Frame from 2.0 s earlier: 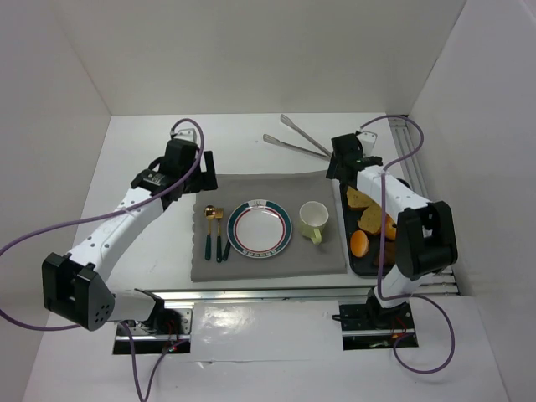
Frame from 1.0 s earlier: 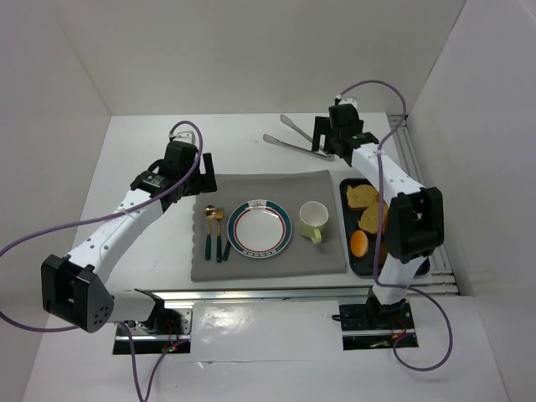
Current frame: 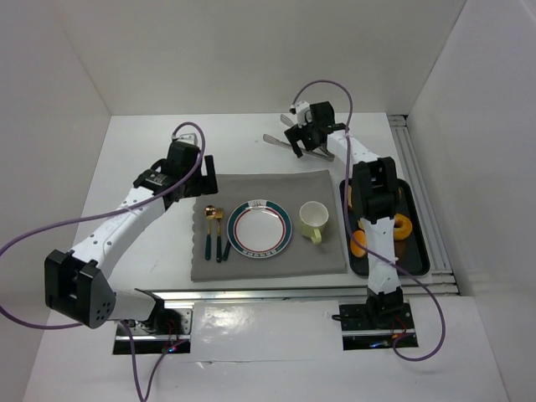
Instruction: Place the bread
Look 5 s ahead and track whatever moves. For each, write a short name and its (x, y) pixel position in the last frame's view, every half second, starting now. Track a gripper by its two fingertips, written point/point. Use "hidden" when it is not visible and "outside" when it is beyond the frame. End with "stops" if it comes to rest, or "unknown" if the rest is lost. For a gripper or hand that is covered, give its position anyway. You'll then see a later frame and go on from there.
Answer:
metal tongs: (299, 141) (299, 141) (299, 139) (292, 141) (291, 144) (301, 111) (342, 163) (366, 220) (361, 246) stops
robot's left gripper: (185, 189)/(213, 186) (187, 188)/(215, 185) (189, 188)/(217, 185) (191, 189)/(219, 186) (191, 189)/(219, 187) (189, 186)/(217, 183) (186, 181)/(214, 177) (179, 208)/(206, 200) (185, 219)/(209, 210) (197, 209)/(219, 200) (193, 208)/(216, 198)
robot's right gripper: (295, 151)/(314, 139) (300, 154)/(317, 140) (300, 152)/(314, 139) (292, 158)/(304, 147) (292, 151)/(296, 148) (297, 122)/(302, 120) (343, 167)/(348, 167) (363, 219)/(376, 225) (356, 246)/(370, 254) stops

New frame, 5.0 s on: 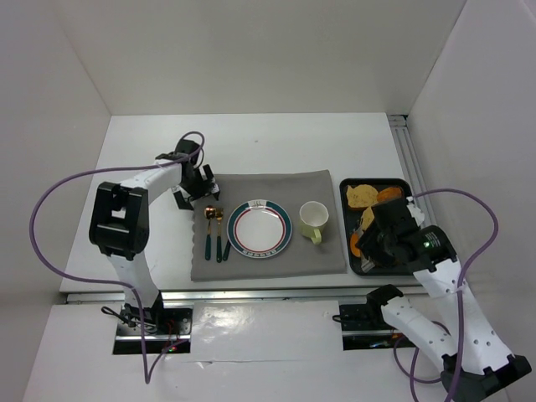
metal tongs: (362, 245) (362, 250) (363, 243) (361, 204) (296, 212) (273, 226) (278, 214) (313, 182) (375, 216) (378, 226) (377, 216)
small orange bread roll: (359, 244) (358, 241) (356, 228) (352, 186) (273, 198) (247, 220) (249, 229) stops
slice of bread: (373, 218) (372, 218) (373, 217) (373, 218) hidden hidden hidden (372, 219) (372, 219) (371, 216) (370, 206)
robot's left gripper: (193, 208)/(216, 198) (190, 191)/(214, 181) (189, 178)/(213, 168) (187, 177)/(212, 167) (171, 175)/(196, 162) (170, 176)/(195, 164) (170, 176)/(195, 164) (172, 176)/(196, 164) (176, 178)/(201, 167) (179, 179)/(203, 168) (182, 181)/(206, 170)
robot's right gripper: (359, 246)/(372, 256) (355, 252)/(367, 260) (360, 246)/(363, 248) (359, 206)/(362, 207) (286, 197)/(289, 197) (277, 241)/(280, 241) (268, 223)/(279, 221) (333, 178)/(344, 182) (380, 224)/(393, 232) (368, 233)/(381, 240) (373, 234)/(375, 235)

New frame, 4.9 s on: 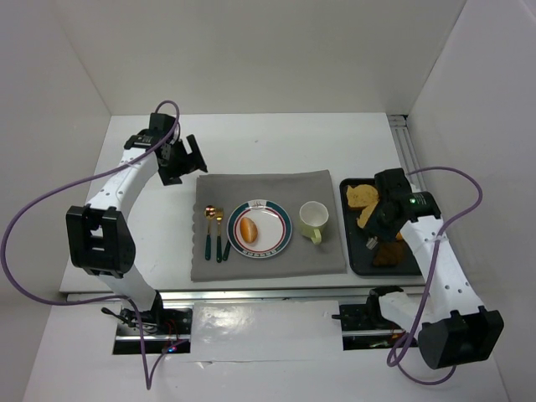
metal tongs: (377, 224) (379, 178) (317, 209) (288, 225) (303, 191) (341, 146) (323, 136) (310, 144) stops
slice of bread: (370, 215) (369, 159) (296, 193) (267, 212) stops
robot's left gripper: (182, 181)/(206, 170) (179, 177)/(204, 167) (174, 171)/(198, 160) (173, 176)/(198, 165) stops
robot's right gripper: (370, 234)/(377, 238) (372, 186)/(376, 188) (285, 209)/(289, 209) (286, 230)/(298, 229) (285, 197)/(299, 197) (340, 151)/(354, 154) (320, 145)/(332, 147) (300, 145)/(321, 152) (347, 131)/(372, 141) (364, 200)/(390, 209) (362, 197)/(388, 207)

